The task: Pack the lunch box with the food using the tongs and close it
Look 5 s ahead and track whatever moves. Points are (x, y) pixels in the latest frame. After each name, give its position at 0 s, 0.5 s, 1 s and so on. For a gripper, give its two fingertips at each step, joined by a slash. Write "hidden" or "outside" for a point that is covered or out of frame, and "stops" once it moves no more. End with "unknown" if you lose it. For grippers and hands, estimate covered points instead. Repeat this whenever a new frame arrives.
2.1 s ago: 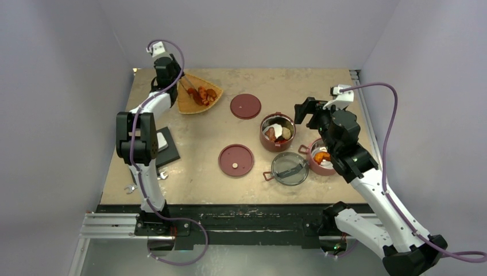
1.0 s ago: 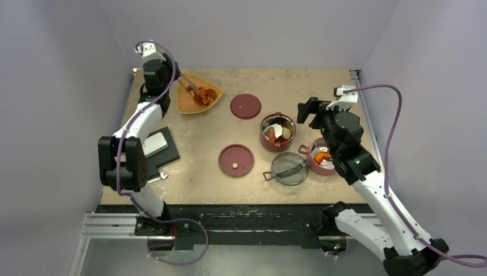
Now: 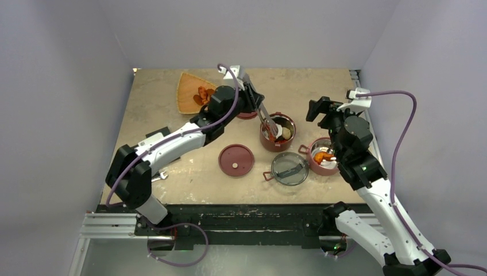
metal tongs: (259, 104) (266, 104) (272, 104) (271, 102) (266, 96) (231, 81) (199, 75) (195, 81) (193, 80) stops
red chicken drumstick: (270, 133) (278, 131) (284, 130) (286, 130) stops
robot's left gripper: (257, 95)/(263, 95) (269, 94)/(274, 94) (272, 93)/(277, 93) (271, 93)/(278, 93) (270, 92)/(276, 92) (225, 65)/(232, 65) (187, 63)/(194, 61) (188, 74)/(194, 71) (186, 73)/(192, 70) stops

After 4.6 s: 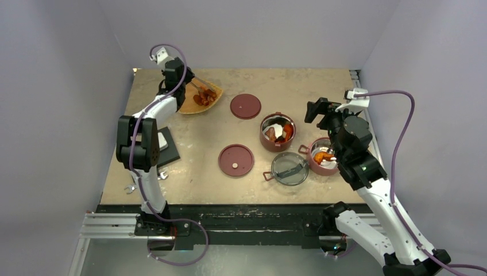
metal tongs: (191, 79) (192, 79) (191, 79) (188, 77) (239, 91) (289, 126) (309, 130) (310, 130) (305, 127) (274, 99) (214, 81)
orange fried nugget: (212, 94) (212, 94) (214, 95) (212, 93) (265, 114) (311, 154) (327, 157) stops
robot's left gripper: (183, 73)/(189, 69) (186, 71)/(190, 67) (187, 74)/(190, 71) (180, 70)/(183, 67) (230, 79)/(234, 77) (288, 116)/(293, 116) (310, 121)/(315, 121) (309, 122)/(315, 122) (305, 118)/(311, 119) (266, 85)/(272, 84) (198, 65)/(203, 63)
robot's right gripper: (310, 101)/(334, 105) (310, 102)/(334, 105) (310, 102)/(334, 105) (310, 102)/(334, 105) (314, 99)/(339, 103) (326, 96)/(352, 101) (327, 98)/(352, 103) stops

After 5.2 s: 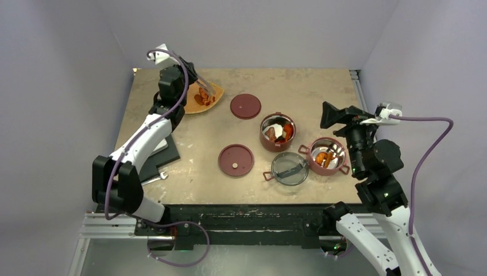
metal tongs: (194, 75) (193, 80) (193, 82) (193, 82) (192, 82) (190, 80) (212, 79) (254, 97) (294, 119) (309, 125) (311, 125)
golden chicken wing: (208, 100) (208, 100) (208, 100) (207, 100) (206, 100) (205, 98) (229, 100) (270, 122) (307, 147) (320, 154) (328, 158)
robot's left gripper: (186, 66)/(192, 63) (183, 78)/(189, 75) (185, 75)/(191, 72) (185, 75)/(191, 72) (185, 74)/(189, 72) (180, 70)/(184, 68) (191, 68)/(196, 66) (251, 87)/(255, 86) (296, 112)/(301, 112) (311, 115)/(316, 116) (312, 115)/(319, 117)

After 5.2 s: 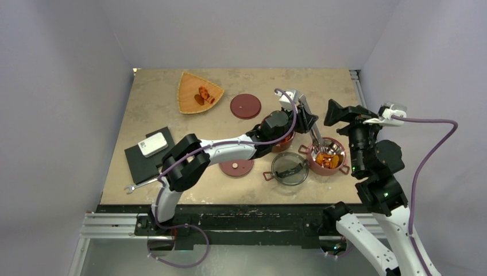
metal tongs: (311, 124) (301, 106) (235, 80) (200, 76) stops
robot's left gripper: (312, 115)/(318, 116) (301, 95)/(306, 96) (231, 72)/(237, 71) (192, 67)/(198, 65) (188, 67)/(195, 65) (188, 65)/(195, 63) stops

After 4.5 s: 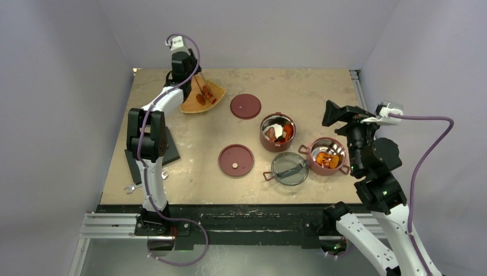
metal tongs: (197, 74) (197, 76) (203, 80) (237, 97) (271, 114) (303, 127) (315, 126) (317, 124) (312, 117) (271, 89) (213, 72)
orange-red shrimp piece: (207, 93) (207, 94) (214, 98) (248, 116) (283, 135) (314, 150) (324, 153) (329, 153) stops
robot's left gripper: (191, 63)/(197, 61) (192, 64)/(196, 63) (188, 65)/(193, 64) (189, 63)/(194, 62) (255, 90)/(260, 90) (305, 118)/(309, 119) (318, 115)/(322, 116) (317, 115)/(324, 117) (317, 113)/(323, 114) (267, 72)/(273, 72) (196, 58)/(203, 57)

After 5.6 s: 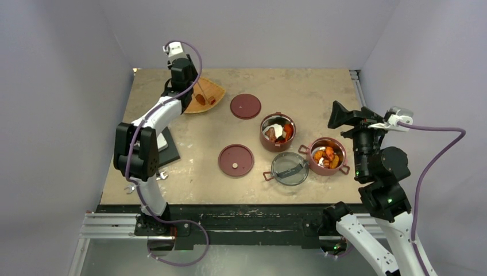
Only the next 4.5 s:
metal tongs: (194, 78) (196, 81) (195, 80) (194, 79) (193, 76) (191, 70) (240, 88) (292, 120) (311, 127) (321, 128)
brown meat piece: (200, 99) (200, 99) (200, 99) (200, 99) (201, 97) (204, 90) (252, 113) (295, 146) (312, 153) (322, 156)
robot's left gripper: (184, 69)/(191, 66) (186, 74)/(193, 71) (185, 72)/(192, 70) (186, 71)/(191, 69) (185, 68)/(190, 67) (184, 61)/(189, 60) (238, 77)/(244, 77) (295, 111)/(300, 112) (321, 114)/(326, 115) (322, 118)/(327, 120)

